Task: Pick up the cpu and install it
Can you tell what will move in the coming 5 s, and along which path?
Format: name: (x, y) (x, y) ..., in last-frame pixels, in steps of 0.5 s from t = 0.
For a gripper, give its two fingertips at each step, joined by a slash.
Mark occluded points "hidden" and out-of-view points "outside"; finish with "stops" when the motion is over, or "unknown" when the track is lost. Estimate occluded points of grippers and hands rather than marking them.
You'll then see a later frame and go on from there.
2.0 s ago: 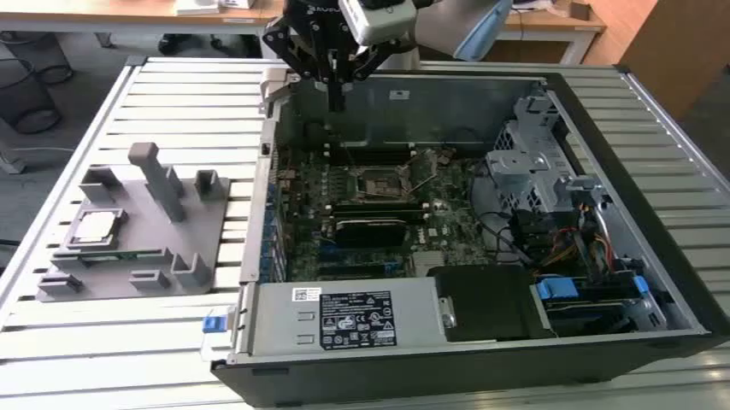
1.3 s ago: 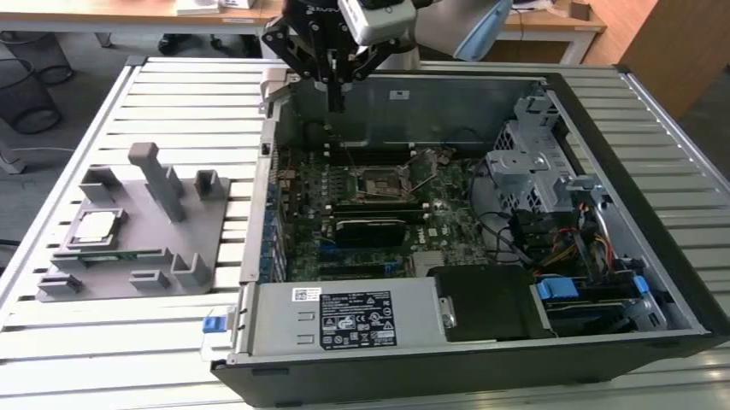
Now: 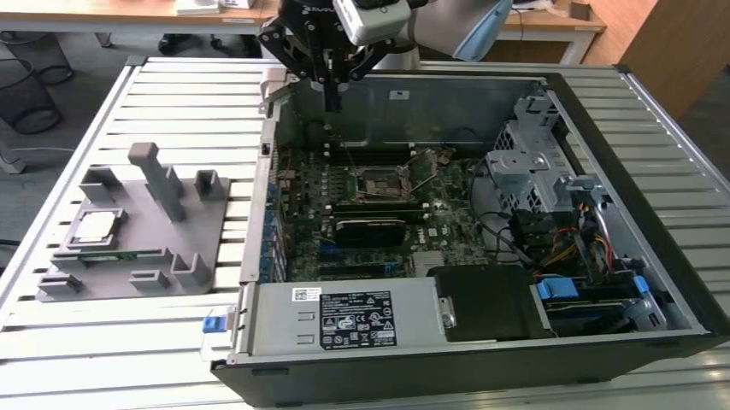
gripper: (332, 115)/(332, 115) (330, 115)/(330, 115) (328, 115)/(327, 115) (326, 115)/(326, 115) (325, 115)/(324, 115) (322, 116)/(321, 116) (319, 116)/(318, 116) (317, 116)/(316, 116) stops

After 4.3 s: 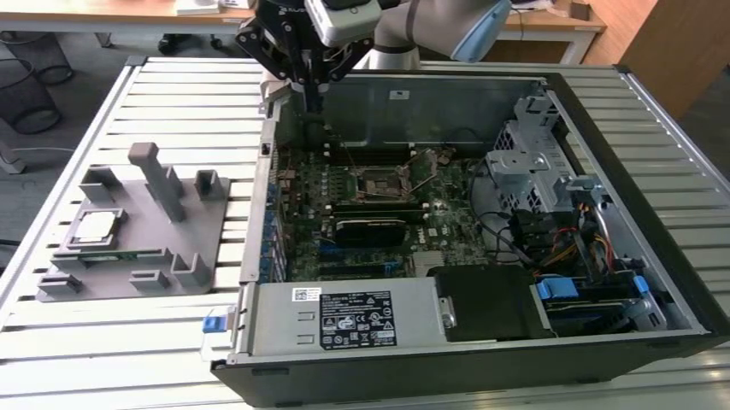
gripper: (314, 116)/(313, 116) (312, 116)/(312, 116) (311, 116)/(310, 116) (310, 116)/(309, 116) (308, 116)/(307, 116) (305, 117)/(305, 117) (302, 117)/(302, 117) (298, 117)/(298, 117) (294, 117)/(294, 117) (291, 117)/(290, 117) (287, 118)/(286, 118)

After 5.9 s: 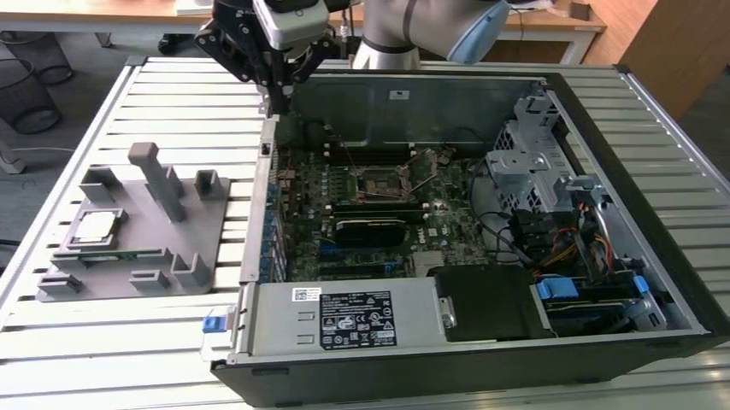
gripper: (282, 118)/(281, 118) (280, 118)/(279, 118) (277, 119)/(277, 119) (275, 119)/(274, 119) (273, 119)/(272, 119) (271, 120)/(270, 120) (268, 120)/(268, 120) (266, 120)/(266, 120) (264, 120)/(263, 120) stops

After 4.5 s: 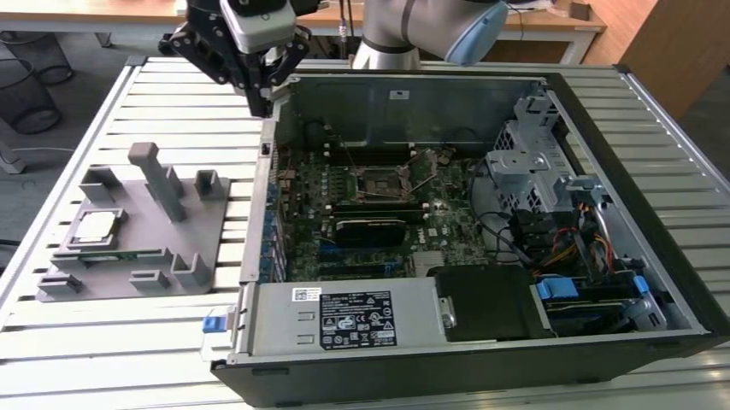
gripper: (262, 121)/(261, 121) (259, 121)/(259, 121) (257, 121)/(257, 121) (255, 121)/(254, 121) (252, 121)/(252, 121) (250, 122)/(249, 122) (247, 122)/(247, 122) (245, 122)/(244, 122) (242, 122)/(242, 122) stops

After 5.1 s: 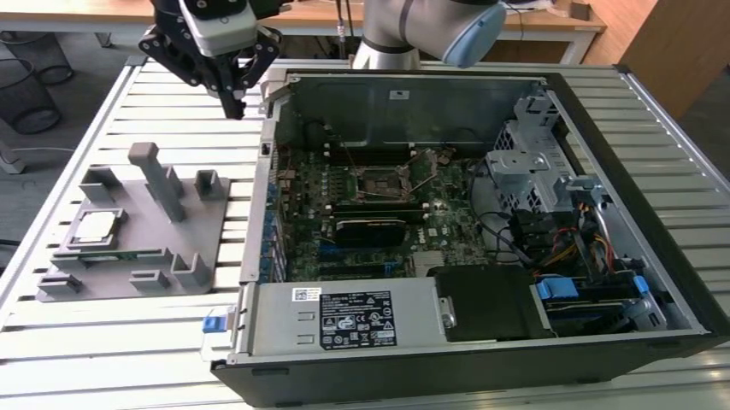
gripper: (237, 123)/(236, 123) (234, 123)/(234, 123) (232, 123)/(231, 123) (229, 123)/(229, 123) (227, 124)/(226, 124) (224, 124)/(224, 124) (221, 124)/(221, 124) (219, 124)/(218, 124) (216, 124)/(216, 124) stops

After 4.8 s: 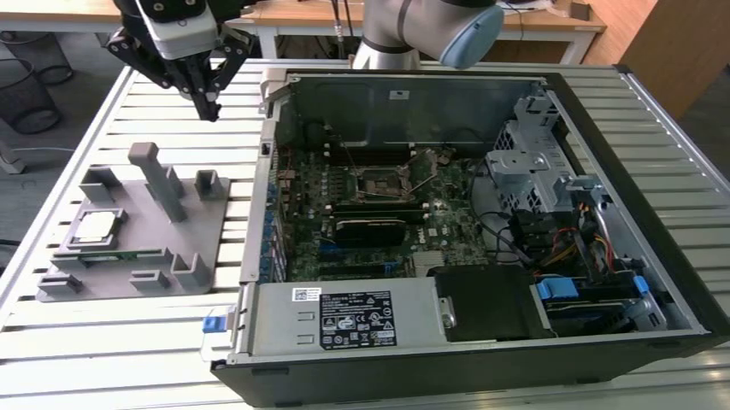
gripper: (212, 125)/(211, 125) (209, 125)/(209, 125) (207, 125)/(206, 125) (204, 125)/(204, 125) (202, 125)/(201, 125) (199, 126)/(199, 126) (196, 126)/(196, 126) (193, 126)/(193, 126) (191, 126)/(190, 126) stops

